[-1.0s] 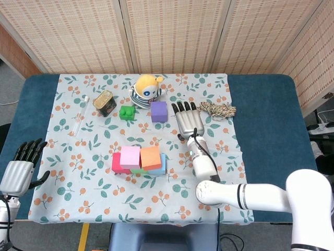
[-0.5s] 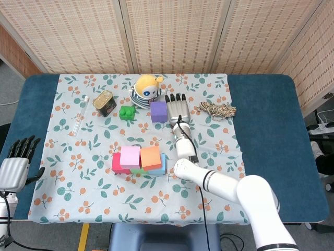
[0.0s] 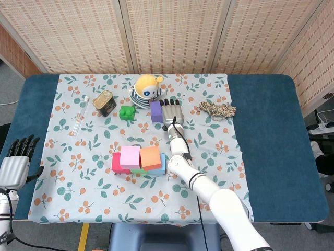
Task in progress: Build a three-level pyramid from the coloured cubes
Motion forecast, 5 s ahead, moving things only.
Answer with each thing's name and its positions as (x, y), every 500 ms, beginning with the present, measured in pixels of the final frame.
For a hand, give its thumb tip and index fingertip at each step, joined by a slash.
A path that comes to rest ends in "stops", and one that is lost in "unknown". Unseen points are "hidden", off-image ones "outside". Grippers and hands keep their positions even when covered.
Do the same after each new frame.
purple cube: (159, 112) (156, 112) (159, 116) (158, 126) (159, 126) (158, 126) (156, 121) (144, 123) (147, 138) (147, 151) (140, 155)
left robot hand: (42, 167)/(39, 138) (41, 166)/(36, 138) (42, 167)/(38, 139) (42, 168)/(38, 139) (42, 168)/(39, 139) (42, 168)/(39, 139) (43, 169)/(39, 140) (45, 171)/(42, 142) (47, 174)/(45, 144) (46, 174)/(43, 144) (44, 174)/(41, 143)
right robot hand: (164, 128)/(161, 100) (161, 130)/(157, 104) (171, 135)/(163, 109) (185, 144)/(176, 117) (175, 136)/(169, 107) (160, 137)/(158, 113) (155, 130)/(154, 108) (145, 134)/(143, 109) (148, 151)/(146, 123) (147, 162)/(145, 135) (139, 166)/(138, 140)

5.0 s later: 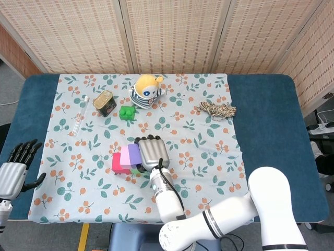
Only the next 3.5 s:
left robot hand: (44, 174)/(41, 143) (44, 174)/(41, 143) (45, 174)/(42, 143) (45, 174)/(43, 144) (45, 174)/(42, 143) (45, 174)/(42, 143) (43, 173)/(39, 143) (40, 173)/(34, 143)
right robot hand: (139, 166)/(137, 140) (137, 164)/(136, 138) (137, 165)/(135, 139) (138, 163)/(134, 134) (138, 163)/(134, 134) (139, 167)/(134, 133) (144, 159)/(138, 122) (202, 170)/(196, 136)

